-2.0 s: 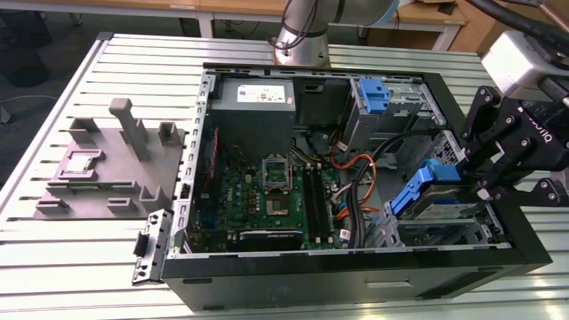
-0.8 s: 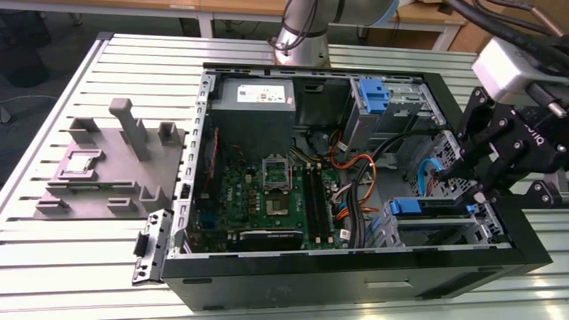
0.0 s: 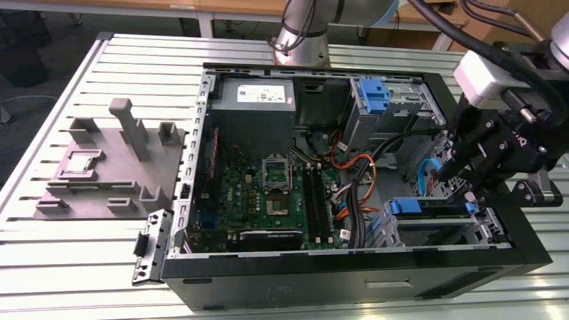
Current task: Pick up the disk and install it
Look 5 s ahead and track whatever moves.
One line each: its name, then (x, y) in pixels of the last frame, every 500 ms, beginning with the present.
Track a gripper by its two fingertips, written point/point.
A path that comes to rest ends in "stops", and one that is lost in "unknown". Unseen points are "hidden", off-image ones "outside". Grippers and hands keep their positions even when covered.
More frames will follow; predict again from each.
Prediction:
gripper: (443, 175)/(453, 200) (440, 177)/(450, 201) (440, 177)/(450, 201) (440, 177)/(450, 201) (439, 176)/(449, 200) (437, 172)/(447, 195) (435, 167)/(444, 189) (433, 165)/(442, 187) (433, 165)/(442, 187) (436, 164)/(445, 187) (439, 164)/(448, 187)

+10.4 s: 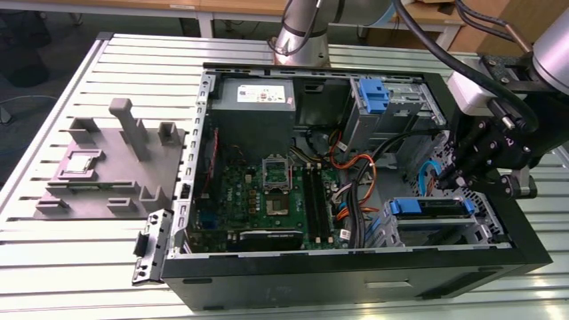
gripper: (444, 180)/(446, 184) (444, 180)/(446, 184) (444, 180)/(446, 184) (443, 181)/(445, 185) (444, 183)/(445, 187) (443, 186)/(445, 190) (442, 189)/(443, 193) (441, 191)/(442, 195) stops

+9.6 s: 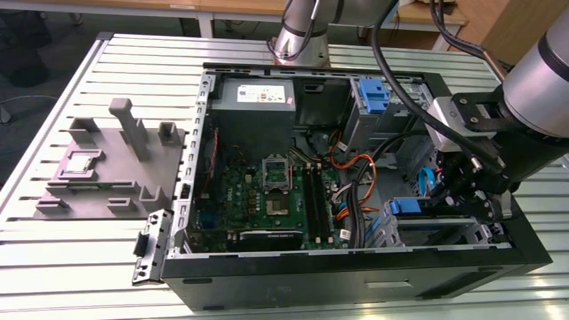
gripper: (436, 197)/(438, 201) (435, 194)/(439, 204) (437, 192)/(441, 202) (442, 187)/(446, 197) (444, 185)/(448, 195) (442, 185)/(446, 195) (442, 185)/(446, 195) (443, 186)/(447, 196) stops

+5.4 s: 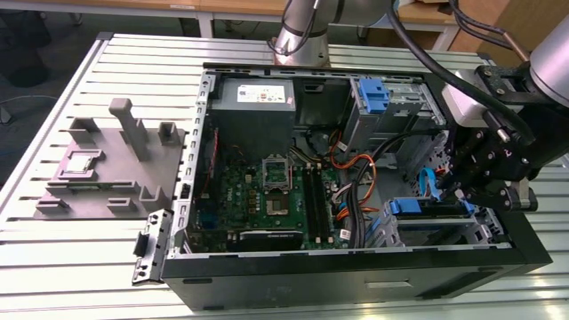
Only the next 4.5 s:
gripper: (442, 187)/(446, 197) (443, 187)/(447, 197) (445, 187)/(449, 197) (445, 187)/(449, 197) (445, 187)/(449, 197) (447, 185)/(451, 195) (449, 183)/(453, 193) (448, 181)/(452, 190) (445, 174)/(449, 183) (442, 169)/(446, 178)

